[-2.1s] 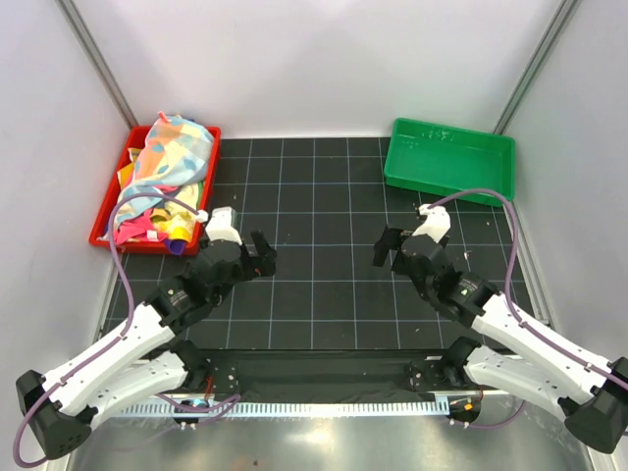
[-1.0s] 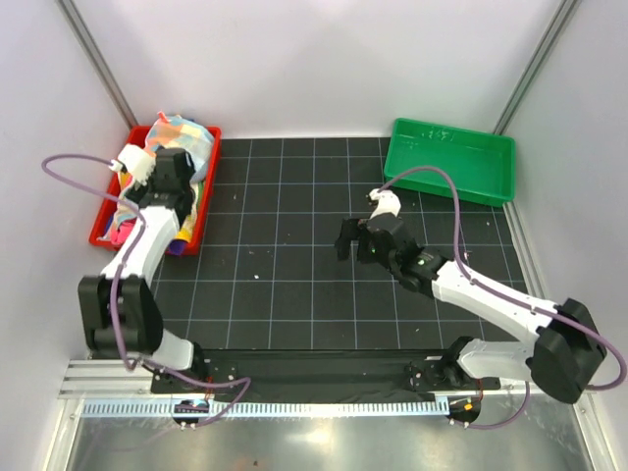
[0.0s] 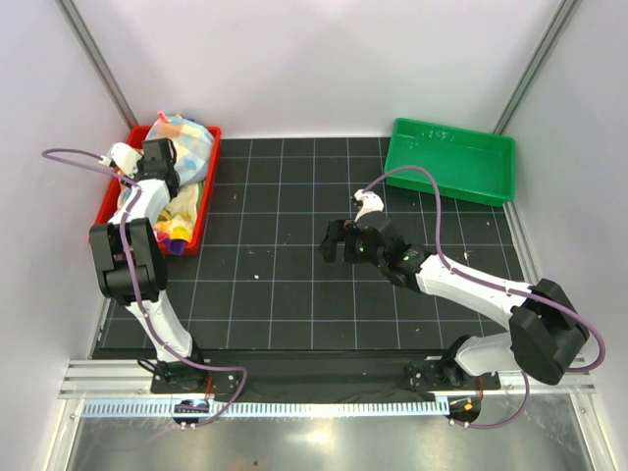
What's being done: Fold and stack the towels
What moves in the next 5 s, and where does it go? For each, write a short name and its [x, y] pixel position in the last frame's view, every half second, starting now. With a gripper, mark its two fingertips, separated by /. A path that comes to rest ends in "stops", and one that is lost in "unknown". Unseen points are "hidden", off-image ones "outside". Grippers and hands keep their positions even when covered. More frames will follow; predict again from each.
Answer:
striped polka-dot towel: [169, 162] [170, 161] [177, 164] [193, 178] [243, 215] [278, 246] [289, 259] [296, 268] stops
robot's left gripper: [147, 191]/[154, 180] [151, 190]/[151, 190] [173, 177]/[173, 177] [235, 196]/[235, 196] [308, 241]/[308, 241] [351, 304]/[351, 304] [326, 304]/[353, 303] [268, 305]/[293, 298] [256, 319]/[277, 311] [274, 310]/[274, 310] [277, 312]/[277, 312]
robot's right gripper: [321, 248]/[351, 245] [321, 248]/[352, 244] [323, 245]/[354, 242] [331, 240]/[363, 239] [349, 234]/[382, 236] [368, 239]/[403, 242] [363, 244]/[398, 246] [355, 269]/[387, 269] [357, 311]/[389, 308] [360, 317]/[390, 316] [355, 331]/[382, 327]

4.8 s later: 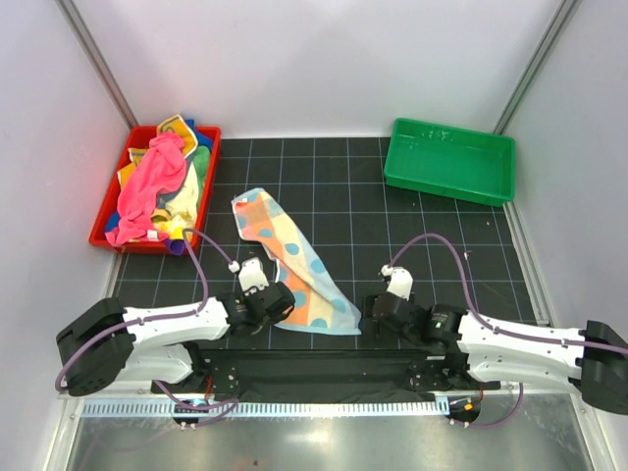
striped polka-dot towel: [297, 269] [297, 269] [297, 266] [297, 260] [304, 253] [313, 248] [317, 248] [315, 238] [313, 224] [313, 231] [313, 241]
robot's left gripper: [276, 311]/[276, 311] [278, 312]/[278, 312] [280, 316]/[280, 316] [289, 301]/[289, 301] [295, 233]/[295, 233] [275, 204]/[275, 204] [266, 192]/[266, 192] [264, 158]/[264, 158] [275, 141]/[275, 141] [276, 179]/[276, 179] [277, 217]/[277, 217]
robot's right gripper: [360, 326]/[388, 323] [348, 326]/[373, 322] [365, 328]/[367, 328] [361, 312]/[364, 311] [354, 242]/[357, 242] [365, 209]/[368, 208] [368, 196]/[371, 195] [356, 168]/[358, 168] [352, 158]/[354, 159] [351, 184]/[353, 185] [348, 226]/[350, 226]

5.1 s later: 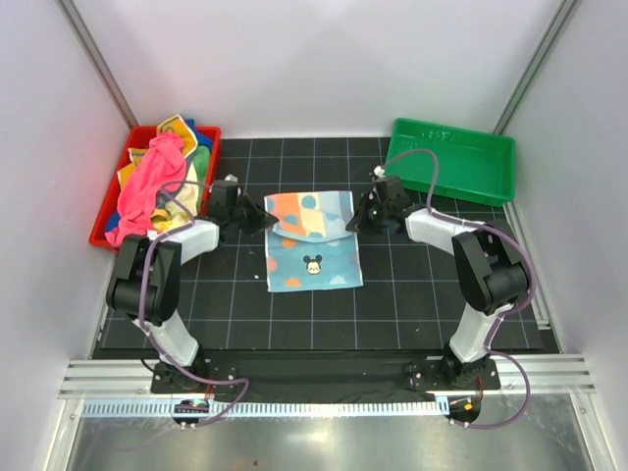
striped polka-dot towel: [313, 242] [313, 248] [313, 250] [313, 252] [314, 254] [314, 255] stops
robot's left gripper: [277, 219]/[277, 219] [274, 242]/[274, 242] [271, 246]/[271, 246] [270, 255]/[270, 255] [271, 262]/[271, 262] [270, 267]/[270, 267] [271, 275]/[271, 275] [270, 273]/[270, 273] [267, 286]/[272, 281] [258, 265]/[268, 257] [270, 253]/[279, 248]
robot's right gripper: [348, 228]/[350, 229] [351, 245]/[353, 245] [351, 258]/[353, 258] [350, 266]/[352, 266] [352, 270]/[354, 270] [352, 275]/[354, 276] [354, 281]/[356, 281] [353, 280]/[355, 280] [350, 289]/[361, 290] [352, 273]/[366, 273] [345, 278]/[354, 278]

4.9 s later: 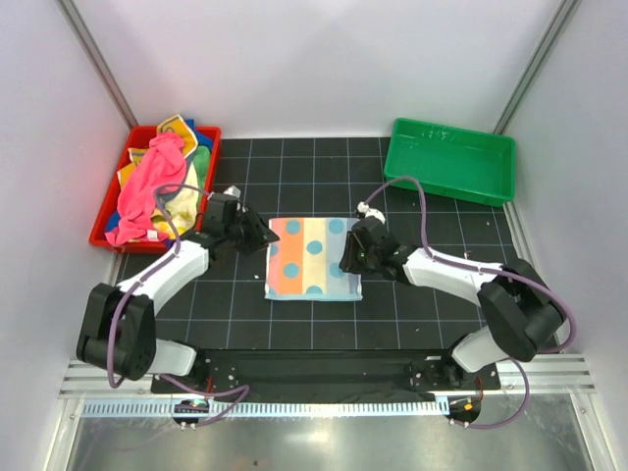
robot's left gripper: [269, 244]/[277, 238] [272, 266]/[279, 260] [272, 233]/[280, 227] [283, 225]/[290, 220] [279, 221]/[286, 217] [277, 210]/[287, 204] [267, 218]/[282, 212] [267, 221]/[282, 215] [268, 220]/[279, 215] [267, 222]/[279, 218] [267, 223]/[278, 220]
robot's right gripper: [341, 266]/[350, 267] [347, 284]/[357, 285] [346, 240]/[355, 243] [335, 227]/[341, 230] [347, 221]/[352, 224] [355, 214]/[361, 217] [359, 217]/[369, 220] stops

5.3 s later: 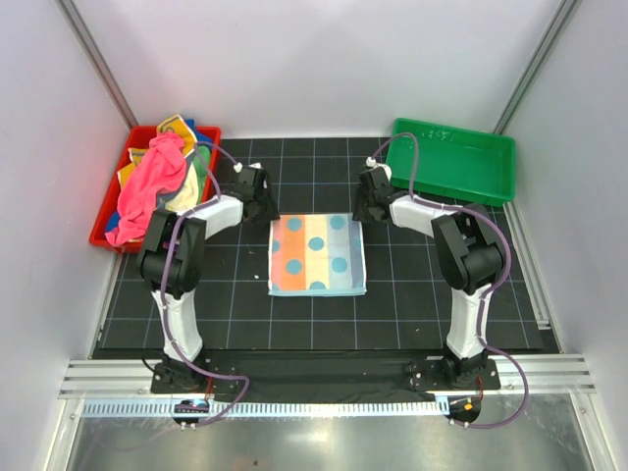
striped polka-dot towel: [317, 255] [317, 254] [316, 253] [314, 249] [313, 258] [313, 262] [313, 264] stops
robot's left gripper: [269, 221]/[278, 218] [271, 219]/[274, 218] [273, 216]/[273, 216] [272, 202]/[272, 202] [268, 231]/[268, 231] [266, 250]/[266, 250] [263, 257]/[263, 257] [264, 263]/[264, 263] [256, 275]/[263, 272] [267, 252]/[275, 250] [273, 275]/[278, 274]
robot's right gripper: [355, 217]/[366, 218] [355, 216]/[362, 217] [356, 216]/[358, 216] [360, 210]/[361, 211] [357, 242]/[359, 242] [360, 260]/[362, 260] [359, 267]/[361, 267] [360, 273]/[361, 273] [361, 279]/[370, 279] [352, 268]/[362, 269] [355, 283]/[363, 284]

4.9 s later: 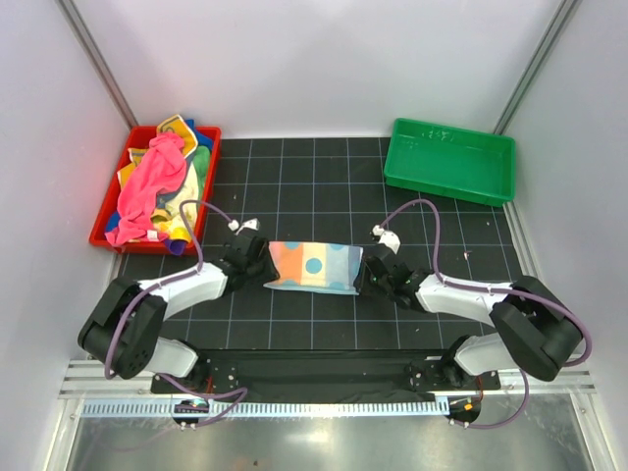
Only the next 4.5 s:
striped polka-dot towel: [314, 268] [314, 268] [314, 268] [317, 269] [322, 267] [325, 239] [329, 190] [353, 161] [362, 155] [386, 146]
robot's left gripper: [273, 276]/[278, 274] [270, 271]/[277, 269] [309, 260]/[316, 259] [327, 276]/[334, 275] [327, 276]/[334, 276] [304, 229]/[314, 228] [266, 244]/[279, 245] [236, 250]/[251, 251] [227, 257]/[242, 258] [226, 260]/[242, 262]
robot's right gripper: [355, 283]/[363, 284] [356, 280]/[367, 281] [361, 261]/[380, 264] [352, 270]/[370, 274] [354, 272]/[358, 273] [352, 236]/[356, 236] [349, 173]/[352, 172] [383, 154]/[386, 154] [391, 146]/[394, 146] [417, 143]/[420, 143]

